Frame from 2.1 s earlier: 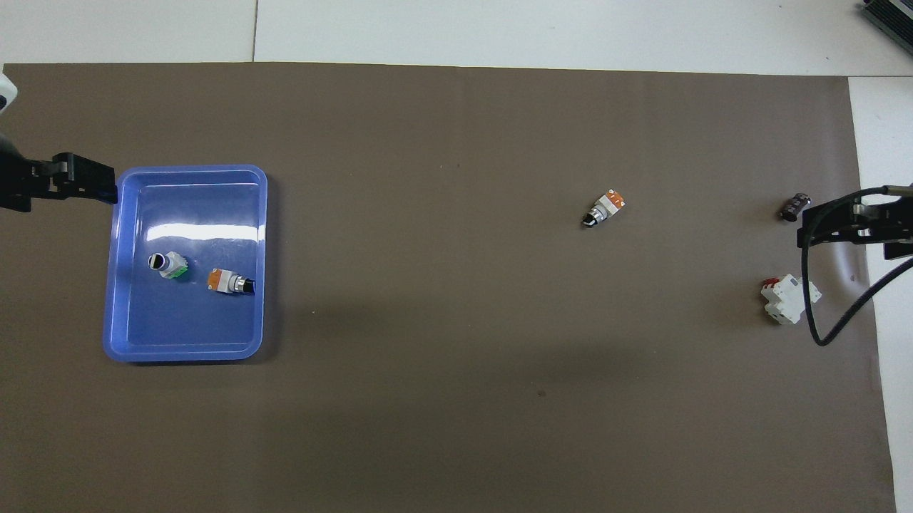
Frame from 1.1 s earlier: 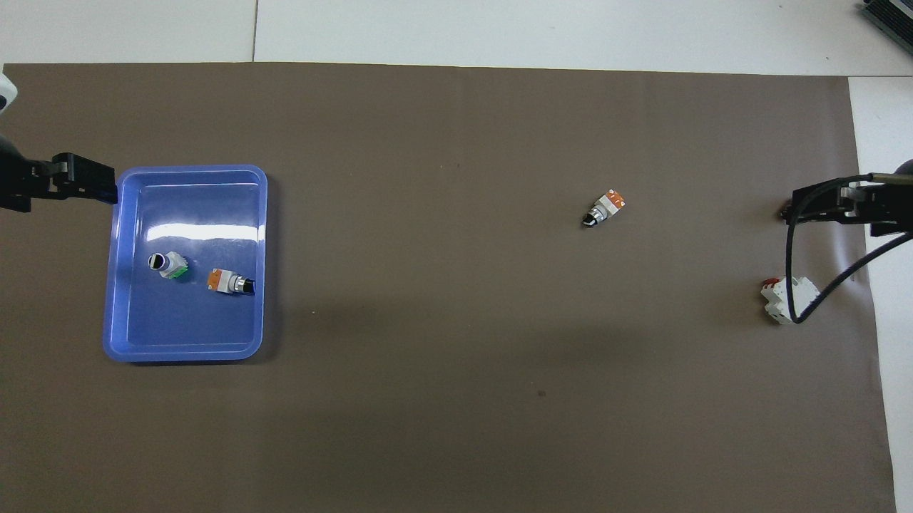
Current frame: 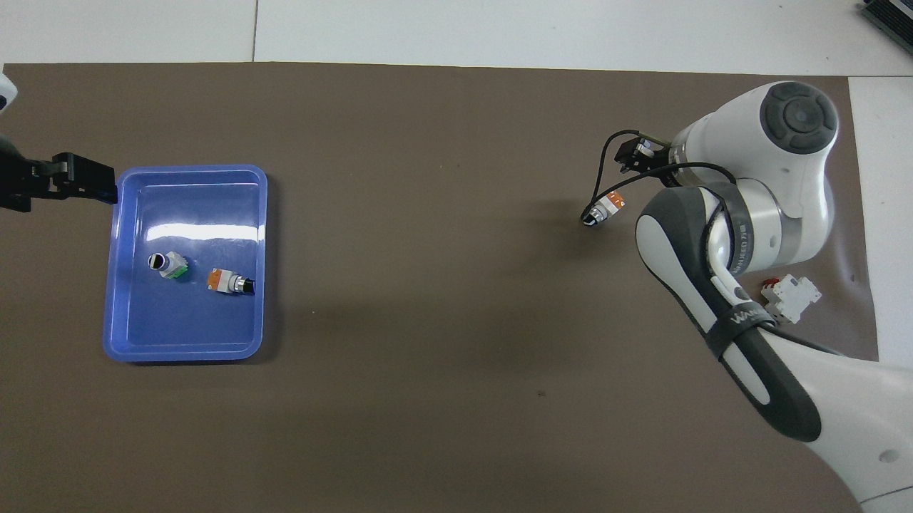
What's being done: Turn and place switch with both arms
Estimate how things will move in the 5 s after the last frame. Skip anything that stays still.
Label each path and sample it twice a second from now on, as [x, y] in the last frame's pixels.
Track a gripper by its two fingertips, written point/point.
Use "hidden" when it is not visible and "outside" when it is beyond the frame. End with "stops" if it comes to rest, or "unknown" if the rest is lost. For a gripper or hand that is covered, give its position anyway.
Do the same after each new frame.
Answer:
white and orange selector switch: [605, 208] [605, 208] [608, 211] [607, 211] [563, 188] [494, 180] [434, 175] [413, 169] [394, 177] [362, 195] [362, 195]
robot's left gripper: [107, 194]/[24, 201] [107, 194]/[24, 201] [107, 194]/[24, 202] [107, 194]/[24, 202] [107, 194]/[24, 202] [107, 194]/[24, 202] [111, 194]/[28, 201] [185, 185]/[125, 207] [299, 143]/[271, 180] [339, 142]/[325, 177] [323, 162]/[313, 190]
robot's right gripper: [672, 191]/[624, 166] [627, 217]/[588, 188] [625, 220]/[595, 196] [614, 214]/[597, 200] [570, 194]/[556, 174] [477, 198]/[468, 170] [433, 194]/[428, 161] [406, 189]/[407, 156] [382, 194]/[384, 160] [358, 213]/[358, 178] [359, 214]/[359, 179]

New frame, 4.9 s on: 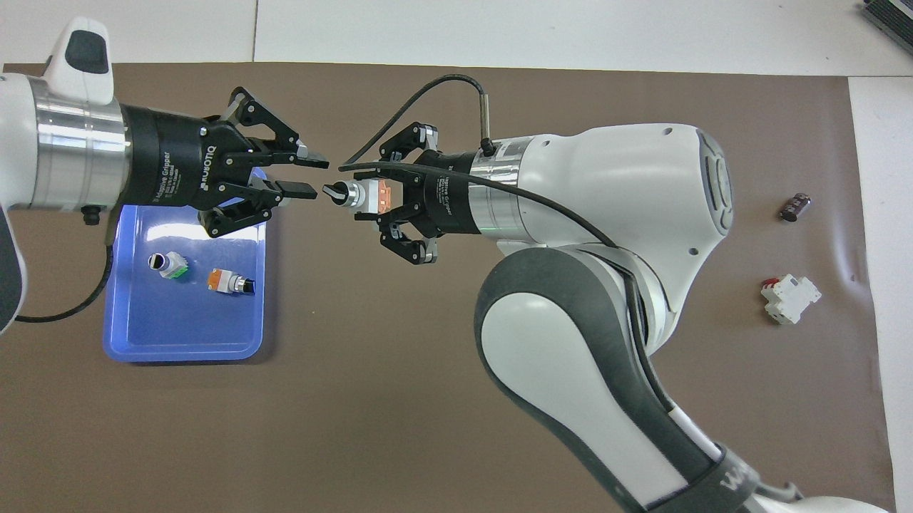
white and orange selector switch: [362, 195] [363, 195] [364, 195] [367, 195] [370, 193] [371, 193] [371, 194] [373, 196] [375, 197] [380, 191] [391, 183]
robot's left gripper: [322, 159]/[311, 189] [335, 169]/[325, 194] [335, 174]/[327, 195] [338, 184]/[331, 202] [356, 184]/[346, 209] [354, 192]/[351, 200] [352, 194]/[349, 201] [353, 201]/[348, 206] [352, 203]/[346, 206] [355, 200]/[349, 201] [369, 189]/[363, 190]
robot's right gripper: [359, 214]/[359, 179] [360, 214]/[359, 179] [361, 213]/[360, 178] [362, 213]/[362, 178] [366, 211]/[366, 176] [367, 211]/[367, 176] [367, 212]/[367, 177] [369, 213]/[369, 179] [370, 213]/[370, 179] [374, 210]/[374, 175] [387, 199]/[387, 165]

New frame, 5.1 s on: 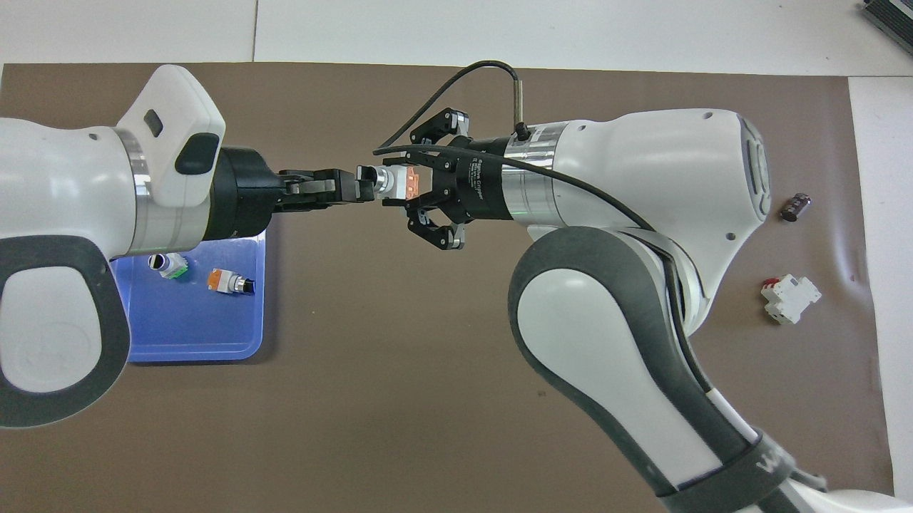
white and orange selector switch: [392, 182] [392, 182] [391, 183] [384, 184] [352, 182] [250, 188] [149, 229] [119, 284] [123, 301] [142, 312] [134, 319]
robot's left gripper: [369, 189]/[363, 190] [369, 189]/[363, 190] [368, 189]/[362, 190] [365, 191]/[359, 191] [345, 188]/[339, 189] [221, 187]/[215, 189] [116, 235]/[109, 237] [89, 298]/[82, 298] [85, 295]/[75, 296] [97, 270]/[49, 273] [133, 229]/[81, 229]
robot's right gripper: [387, 199]/[387, 165] [386, 199]/[387, 165] [386, 200]/[387, 165] [386, 222]/[386, 151] [451, 219]/[442, 137] [555, 199]/[526, 130] [652, 202]/[596, 166] [725, 218]/[659, 193] [799, 239]/[723, 224] [878, 249]/[798, 233] [895, 248]/[811, 239]

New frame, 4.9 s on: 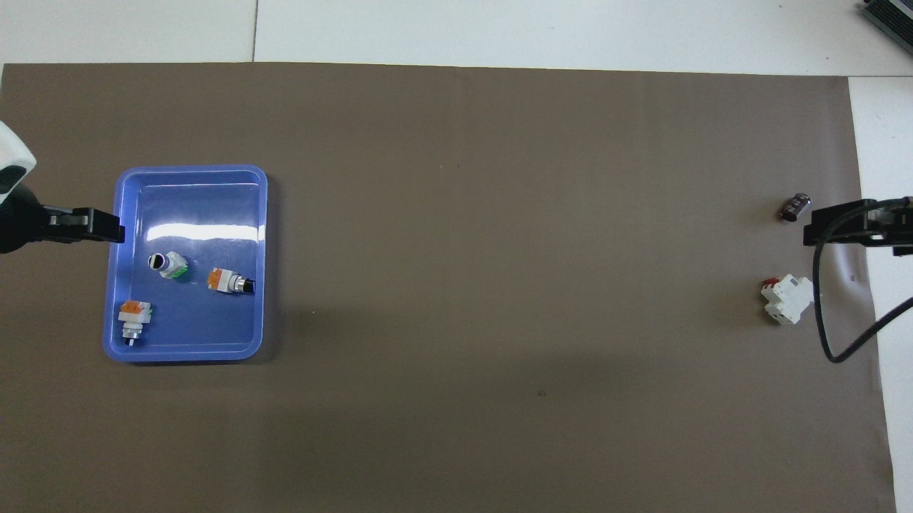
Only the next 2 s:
robot's left gripper: [119, 232]/[68, 233] [168, 237]/[104, 235] [156, 233]/[73, 231] [135, 214]/[47, 216] [138, 201]/[51, 203]

